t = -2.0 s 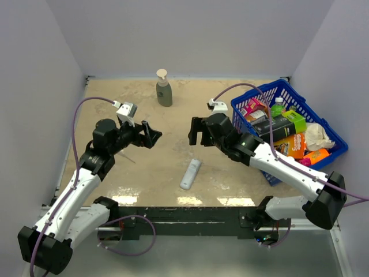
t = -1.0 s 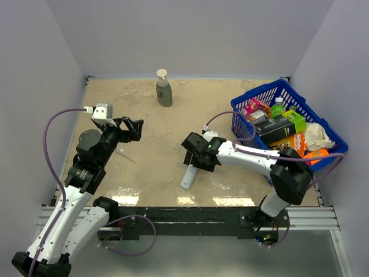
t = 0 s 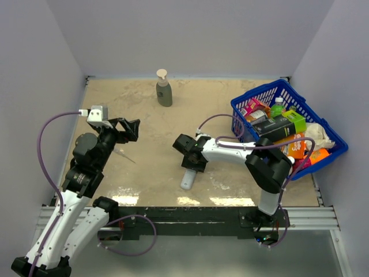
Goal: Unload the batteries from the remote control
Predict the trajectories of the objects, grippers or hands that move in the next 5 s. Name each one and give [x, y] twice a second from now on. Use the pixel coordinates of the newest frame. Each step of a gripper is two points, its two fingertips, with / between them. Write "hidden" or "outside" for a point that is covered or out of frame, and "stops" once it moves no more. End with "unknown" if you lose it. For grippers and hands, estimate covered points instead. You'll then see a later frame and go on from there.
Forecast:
white remote control: [191, 175] [190, 165] [187, 157] [187, 156] [187, 156] [187, 156] hidden hidden hidden hidden hidden
small white battery cover: [189, 179] [187, 170] [185, 162] [185, 161] [185, 161] hidden hidden hidden hidden hidden hidden
robot's left gripper: [118, 119]/[138, 119] [117, 122]/[137, 120] [116, 126]/[136, 122] [116, 126]/[136, 122] [113, 125]/[133, 123] [113, 126]/[133, 125] stops
robot's right gripper: [188, 166]/[197, 169] [187, 159]/[196, 162] [184, 147]/[195, 153] [185, 148]/[202, 150] [180, 147]/[190, 135] [180, 164]/[185, 150] stops

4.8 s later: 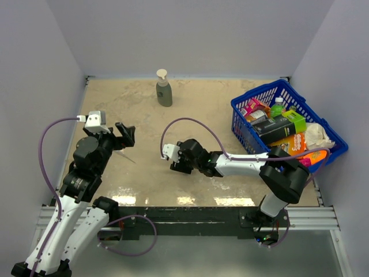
robot's right gripper: [180, 165]/[184, 151] [180, 165]/[184, 151] [180, 166]/[183, 152] [180, 166]/[183, 153] [180, 165]/[183, 153] [180, 165]/[183, 153] [180, 164]/[183, 152] [182, 160]/[185, 148] [179, 154]/[184, 142] [171, 149]/[177, 138] [178, 157]/[184, 146]

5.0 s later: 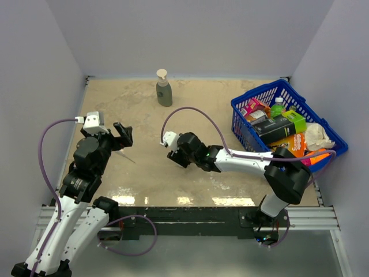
robot's left gripper: [110, 129]/[130, 127] [110, 129]/[131, 127] [110, 129]/[131, 127] [110, 129]/[131, 127] [110, 129]/[131, 127] [108, 130]/[129, 127] [111, 132]/[131, 128] [111, 143]/[129, 135] [110, 149]/[126, 139] [113, 150]/[129, 140] [114, 145]/[130, 136]
robot's right gripper: [178, 157]/[184, 146] [180, 160]/[184, 151] [181, 163]/[185, 154] [182, 160]/[185, 154] [180, 151]/[183, 145] [172, 144]/[176, 137] [176, 142]/[182, 137] [184, 140]/[191, 137] [192, 134]/[202, 132] [194, 135]/[205, 139] [193, 140]/[203, 144]

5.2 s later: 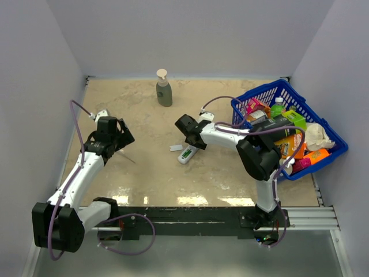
thin clear-handled screwdriver: [125, 156] [125, 156] [125, 156] [125, 156] [126, 155] [138, 153] [159, 156] [162, 153] [162, 155] [164, 154] [175, 140]
robot's left gripper: [114, 146]/[130, 137] [112, 148]/[127, 139] [112, 155]/[124, 144] [117, 158]/[124, 150] [120, 153]/[121, 151] [133, 144]/[135, 143] [161, 150]/[162, 150] [163, 151]/[164, 151] [164, 150]/[166, 150] [165, 149]/[166, 150] [156, 147]/[167, 148]
robot's right gripper: [193, 140]/[202, 144] [190, 145]/[196, 147] [193, 147]/[199, 149] [194, 146]/[201, 147] [189, 145]/[197, 146] [168, 141]/[176, 139] [156, 141]/[162, 137] [164, 143]/[170, 140] [165, 145]/[169, 144] [166, 144]/[166, 143] [179, 128]/[180, 128]

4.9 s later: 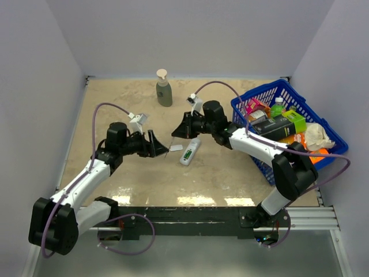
white remote control: [190, 152] [190, 152] [190, 152] [190, 152] [188, 156] stops
thin clear-handled screwdriver: [171, 145] [194, 121] [199, 124] [200, 129] [192, 137] [188, 144] [189, 150] [187, 149] [187, 151] stops
robot's left gripper: [158, 148]/[168, 149] [147, 145]/[161, 146] [146, 145]/[160, 147] [148, 148]/[161, 148] [153, 153]/[164, 152] [155, 153]/[165, 152] [160, 154]/[169, 152] [163, 154]/[171, 152] [163, 157]/[171, 155] stops
robot's right gripper: [174, 133]/[175, 133] [196, 111]/[197, 111] [201, 115]/[202, 115] [200, 122]/[201, 122] [194, 126]/[195, 126] [189, 135]/[190, 135] [191, 143]/[192, 143] [188, 143]/[188, 142] [186, 147]/[187, 146] [188, 148]/[188, 147] [184, 151]/[185, 148]

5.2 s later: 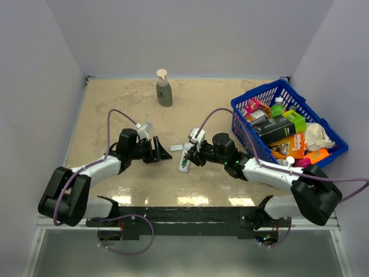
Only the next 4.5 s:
thin clear-handled screwdriver: [187, 157] [190, 155] [189, 155] [189, 155] [189, 155] [189, 155] [174, 162] hidden hidden [178, 189]
robot's left gripper: [163, 159]/[171, 157] [169, 159]/[177, 158] [173, 155]/[181, 154] [175, 150]/[183, 149] [181, 142]/[188, 143] [185, 143]/[193, 145] [183, 145]/[190, 145] [174, 142]/[184, 142] [127, 134]/[143, 127] [127, 143]/[143, 137]
robot's right gripper: [185, 156]/[187, 152] [192, 153]/[192, 152] [192, 153]/[192, 152] [191, 152]/[191, 152] [190, 152]/[190, 152] [190, 152]/[190, 152] [189, 154]/[190, 153] [186, 157]/[190, 152] [163, 185]/[165, 176] [171, 178]/[178, 173]

